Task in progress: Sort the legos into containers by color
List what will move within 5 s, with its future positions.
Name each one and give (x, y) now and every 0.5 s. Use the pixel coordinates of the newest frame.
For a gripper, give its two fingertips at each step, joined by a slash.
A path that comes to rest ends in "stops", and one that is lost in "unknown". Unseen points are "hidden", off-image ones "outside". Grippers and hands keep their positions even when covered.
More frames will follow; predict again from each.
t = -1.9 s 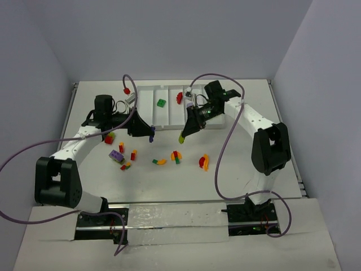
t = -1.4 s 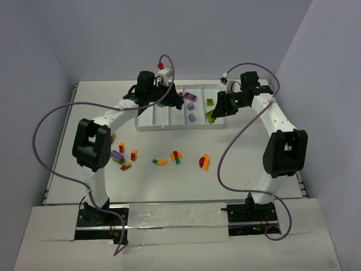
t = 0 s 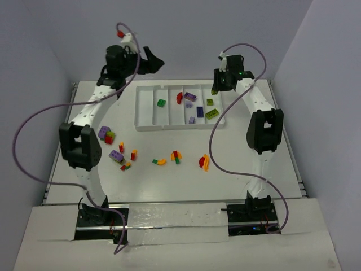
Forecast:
rounded purple brick with teal flower: (104, 132) (104, 132) (104, 132) (104, 132) (104, 132) (102, 129) (101, 126) (116, 111) (149, 110) (164, 116) (165, 117)
long green flat brick: (104, 135) (104, 135) (104, 135) (104, 135) (104, 135) (103, 133) (102, 129) (118, 114) (153, 113) (168, 120) (168, 121)
robot's left gripper: (152, 64)/(165, 63) (120, 89)/(136, 89) (102, 116)/(118, 117) (90, 127)/(104, 128) (95, 135)/(107, 135) (97, 130)/(106, 130) (97, 127)/(103, 127) (101, 108)/(107, 109) (153, 114)/(155, 116) (162, 117)/(163, 118) (162, 118)/(162, 119)
robot's right gripper: (213, 90)/(219, 89) (210, 91)/(216, 90) (206, 86)/(220, 85) (198, 94)/(214, 91) (196, 95)/(212, 93) (196, 96)/(212, 93) (194, 97)/(210, 95) (189, 103)/(203, 100) (173, 110)/(179, 107) (167, 122)/(168, 120) (168, 123)/(169, 122)

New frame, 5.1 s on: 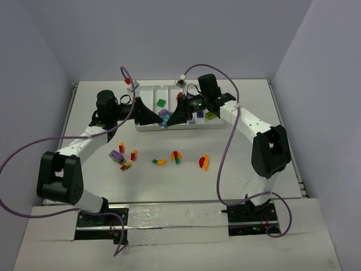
rounded purple brick with teal flower: (165, 117) (130, 95) (125, 100) (136, 100) (167, 103) (191, 99) (193, 110) stops
long green flat brick: (168, 121) (176, 116) hidden (162, 120) stops
robot's left gripper: (161, 118)/(161, 119) (128, 97)/(131, 97) (120, 102)/(125, 102) (122, 103)/(127, 103) (166, 103)/(171, 104) (187, 100)/(192, 101) (184, 101)/(194, 104) (144, 88)/(154, 98) (124, 142)/(123, 155) (120, 148)/(116, 162) (118, 152)/(116, 158)
robot's right gripper: (168, 124)/(169, 122) (175, 117)/(178, 116) (158, 111)/(163, 109) (158, 117)/(170, 112) (205, 92)/(222, 92) (226, 109)/(242, 111) (225, 106)/(241, 108) (218, 108)/(233, 109) (210, 108)/(226, 108) (210, 111)/(225, 110) (209, 111)/(225, 111)

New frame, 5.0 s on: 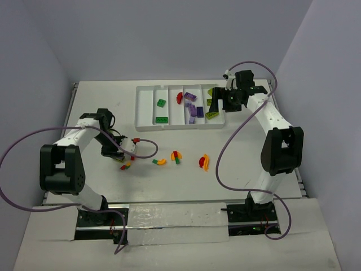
rounded purple brick with orange print: (116, 156) (134, 146) (152, 137) (160, 130) (161, 128) (158, 125) (153, 118) (152, 114) stops
lime green brick: (120, 160) (139, 150) (159, 140) (168, 132) (169, 131) (171, 135) (197, 117) hidden hidden (213, 93) hidden
small green square brick: hidden hidden (161, 139) (162, 136) (163, 134) (160, 132) (156, 124) (155, 120) (155, 120) stops
robot's left gripper: (118, 152)/(116, 158) (124, 126)/(124, 133) (153, 134)/(154, 137) (160, 128)/(161, 131) (162, 127)/(162, 129) (159, 125)/(159, 127) (152, 116)/(153, 118) (151, 113)/(153, 115) (151, 112)/(153, 114) stops
robot's right gripper: (209, 111)/(225, 111) (200, 113)/(213, 111) (177, 122)/(183, 116) (169, 134)/(172, 129) (169, 133)/(170, 131) (171, 136)/(173, 134) (195, 123)/(199, 121) (213, 101)/(219, 100) (211, 90)/(217, 90) (204, 94)/(215, 92) (192, 96)/(204, 95)

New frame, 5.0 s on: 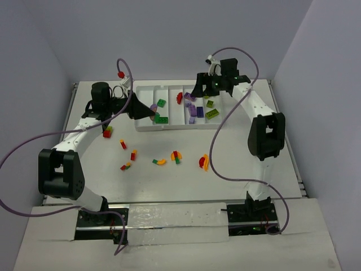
rounded purple brick with orange print: (153, 112) (160, 121) (161, 121) (170, 115) (180, 109) (187, 103) (190, 99) (193, 95) stops
small green square brick: (157, 117) (164, 127) (164, 128) (184, 121) (205, 114) (222, 109) (221, 110) (220, 110) (216, 106) hidden hidden
robot's left gripper: (153, 111)/(155, 112) (161, 120)/(160, 121) (161, 120)/(161, 122) (160, 119)/(160, 121) (161, 99)/(164, 100) (184, 101)/(188, 102) (188, 91)/(192, 92) (185, 89)/(196, 91) (130, 53)/(146, 53) (101, 113)/(115, 110) (102, 115)/(116, 114)
robot's right gripper: (190, 96)/(201, 95) (163, 119)/(166, 114) (162, 128)/(164, 122) (163, 128)/(164, 126) (200, 122)/(203, 120) (222, 109)/(226, 109) (221, 110)/(226, 110) (221, 111)/(225, 111) (192, 101)/(197, 100) (158, 105)/(163, 102) (158, 111)/(166, 107)

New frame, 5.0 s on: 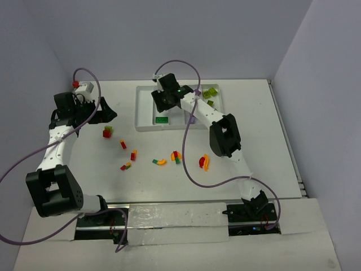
red square brick: (107, 134) (107, 134) hidden hidden hidden hidden (142, 134) (145, 135) (147, 136) (146, 133) (147, 129)
small lime green brick: (108, 130) (108, 130) (108, 130) (107, 130) (120, 130) (135, 129) (147, 129) (150, 131) (153, 131) (167, 125) (200, 114)
robot's left gripper: (102, 115)/(116, 114) (99, 122)/(113, 121) (99, 137)/(112, 137) (101, 134)/(110, 134) (107, 132)/(112, 133) (130, 128)/(132, 131) (143, 133)/(144, 136) (147, 135)/(148, 138) (149, 136)/(149, 139) (144, 134)/(145, 137) (157, 119)/(161, 121)
robot's right gripper: (158, 111)/(166, 107) (156, 114)/(168, 109) (160, 104)/(172, 98) (161, 105)/(174, 100) (161, 110)/(173, 105) (156, 120)/(163, 114) (152, 127)/(155, 120) (151, 133)/(153, 125) (151, 133)/(152, 129) (169, 124)/(170, 122) (200, 113)/(203, 112)

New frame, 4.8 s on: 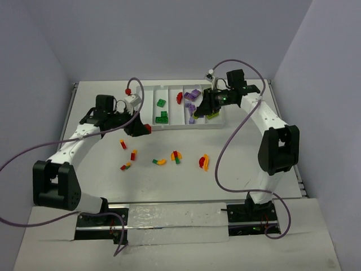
red square brick: (147, 129) hidden hidden (180, 114) stops
small lime green brick: (195, 115) (208, 114) (211, 113) (216, 103) (216, 103) (215, 104) (215, 104) (215, 104) (215, 104) (215, 104) hidden
red and orange brick stack: (123, 145) (123, 145) (123, 145) (123, 145) (123, 145) (123, 145) (123, 145) (123, 144) (122, 144) (122, 144) (126, 130)
robot's left gripper: (147, 129)/(150, 132) (165, 106)/(170, 107) (169, 103)/(174, 104) (165, 95)/(179, 100) (138, 92)/(153, 98) (135, 121)/(147, 129) (123, 131)/(133, 136) (120, 144)/(131, 145) (119, 145)/(126, 145) (120, 145)/(123, 145) (125, 133)/(127, 133)
robot's right gripper: (194, 114)/(197, 113) (207, 113)/(212, 112) (209, 113)/(214, 112) (215, 104)/(221, 104) (213, 99)/(219, 98) (207, 102)/(218, 101) (207, 107)/(221, 105) (207, 112)/(221, 109) (206, 112)/(219, 110) (206, 112)/(219, 110) (197, 117)/(210, 114)

